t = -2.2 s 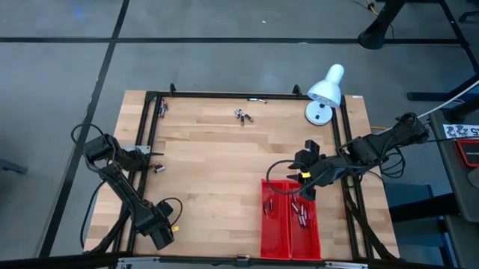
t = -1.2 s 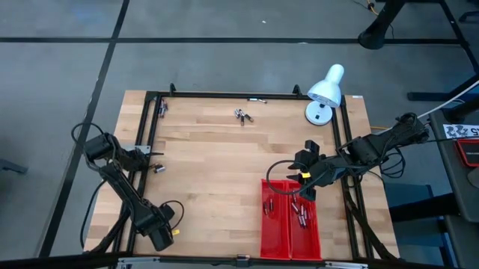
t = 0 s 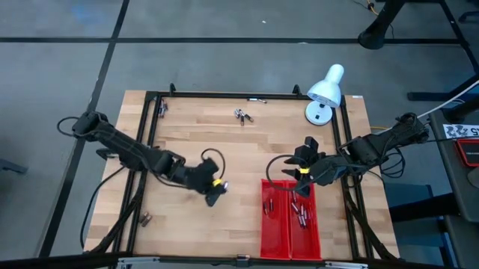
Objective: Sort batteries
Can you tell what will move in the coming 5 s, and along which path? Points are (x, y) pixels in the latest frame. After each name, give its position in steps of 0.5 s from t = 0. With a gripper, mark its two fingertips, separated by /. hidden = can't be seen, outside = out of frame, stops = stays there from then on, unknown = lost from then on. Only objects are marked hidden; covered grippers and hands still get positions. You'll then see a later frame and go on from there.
silver battery: (225, 185) (250, 183) (271, 192) (290, 196) (298, 209) (296, 230) (296, 236) stops
robot's left gripper: (226, 189)/(227, 190) (251, 188)/(251, 189) (272, 196)/(272, 198) (291, 202)/(291, 204) (303, 199)/(303, 200) (303, 195)/(304, 201) (280, 183)/(280, 190) (224, 189)/(224, 197) (187, 197)/(189, 205) (158, 207)/(160, 215) (146, 219)/(150, 225)
robot's right gripper: (282, 171)/(284, 163) (281, 169)/(284, 162) (283, 170)/(286, 163) (310, 173)/(315, 167) (314, 176)/(319, 170) (314, 176)/(319, 170) (314, 176)/(319, 170) (309, 166)/(314, 159) (284, 161)/(288, 154) (265, 169)/(268, 162) (262, 173)/(266, 166)

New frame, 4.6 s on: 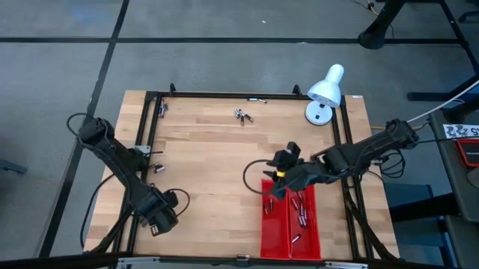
black and copper battery: (147, 220) hidden hidden hidden hidden hidden hidden (200, 197) (206, 182) (216, 170) (226, 166)
robot's left gripper: (153, 210)/(156, 217) (144, 218)/(149, 224) (145, 220)/(149, 225) (146, 219)/(149, 222) (150, 219)/(151, 221) (155, 217)/(156, 219) (156, 217)/(157, 219) (185, 208)/(186, 209) (212, 177)/(211, 178) (221, 167)/(220, 169) (229, 163)/(229, 165)
robot's right gripper: (264, 171)/(267, 164) (262, 173)/(266, 165) (262, 170)/(265, 163) (262, 170)/(265, 163) (262, 168)/(265, 161) (262, 170)/(265, 163) (262, 170)/(265, 163) (255, 173)/(257, 166) (238, 180)/(239, 172) (232, 173)/(235, 162) (229, 179)/(233, 162)

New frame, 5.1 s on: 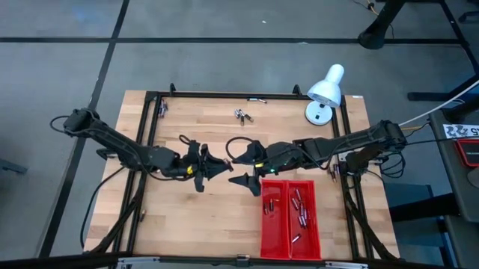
black and copper battery: (228, 165) (230, 162) (230, 161) (229, 160) (236, 155) (260, 147) (274, 171) (288, 194) (283, 201) (274, 203) hidden
robot's left gripper: (230, 165)/(230, 166) (232, 163)/(232, 164) (233, 161)/(233, 163) (233, 161)/(233, 164) (233, 158)/(232, 168) (221, 155)/(220, 164) (217, 160)/(218, 169) (218, 152)/(220, 161) (218, 152)/(220, 160) (218, 152)/(220, 160) (212, 162)/(215, 170)
robot's right gripper: (229, 178)/(232, 161) (228, 171)/(231, 160) (229, 169)/(230, 163) (229, 163)/(230, 161) (234, 156)/(235, 154) (262, 150)/(263, 148) (293, 189)/(294, 187) (300, 209)/(301, 208) (281, 202)/(282, 200) (277, 202)/(279, 198) (276, 202)/(278, 196)

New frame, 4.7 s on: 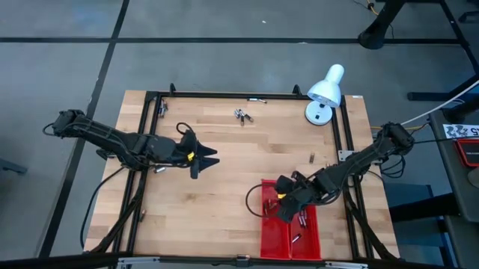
black and copper battery: (142, 216) (142, 216) (142, 216) (142, 216) (142, 216) hidden hidden hidden hidden (224, 183) (231, 171)
robot's left gripper: (217, 153)/(220, 161) (199, 174)/(203, 182) (146, 208)/(154, 215) (141, 213)/(150, 221) (141, 211)/(149, 218) (144, 212)/(150, 217) (151, 216)/(152, 218) (170, 214)/(172, 215) (204, 199)/(205, 200) (227, 182)/(227, 183) (233, 168)/(233, 170)
robot's right gripper: (277, 202)/(279, 197) (274, 200)/(276, 194) (272, 196)/(274, 190) (271, 193)/(273, 187) (270, 193)/(272, 187) (269, 194)/(271, 187) (269, 194)/(271, 187) (268, 193)/(270, 187) (257, 187)/(259, 182) (244, 183)/(246, 177) (234, 181)/(237, 167)

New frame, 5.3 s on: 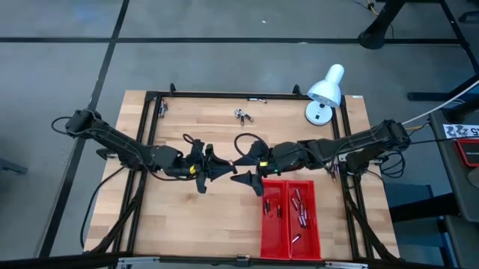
black and copper battery: (234, 167) (233, 164) (234, 163) (237, 159) (265, 167) (275, 194) (273, 198) (274, 204) stops
robot's left gripper: (235, 166)/(234, 168) (235, 166)/(235, 168) (235, 165)/(235, 171) (226, 162)/(226, 172) (208, 166)/(210, 174) (209, 160)/(212, 168) (209, 156)/(213, 164) (209, 156)/(213, 164) (193, 172)/(198, 179) (163, 169)/(169, 177) (159, 165)/(165, 174)
robot's right gripper: (231, 178)/(233, 164) (231, 168)/(232, 164) (232, 166)/(233, 164) (235, 163)/(236, 161) (266, 172)/(266, 170) (274, 198)/(274, 196) (273, 201)/(275, 198) (272, 202)/(276, 196) (271, 194)/(274, 187) (269, 179)/(272, 173) (269, 184)/(272, 177)

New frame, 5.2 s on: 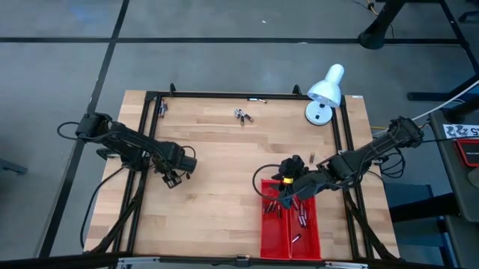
silver battery: hidden hidden hidden hidden hidden hidden (238, 156) (244, 158) (248, 159) stops
robot's left gripper: (160, 167)/(165, 176) (160, 172)/(163, 177) (162, 175)/(164, 178) (170, 175)/(171, 177) (204, 176)/(205, 177) (236, 151)/(236, 153) (239, 152)/(239, 154) (245, 154)/(245, 156) (249, 156)/(249, 158) (248, 159)/(248, 162) (245, 157)/(245, 166)
robot's right gripper: (269, 185)/(272, 178) (269, 186)/(272, 179) (269, 186)/(272, 180) (268, 187)/(271, 180) (267, 187)/(270, 180) (257, 182)/(260, 175) (243, 168)/(246, 155) (243, 168)/(245, 156) (242, 166)/(244, 161) (244, 166)/(244, 164) (250, 165)/(250, 163)

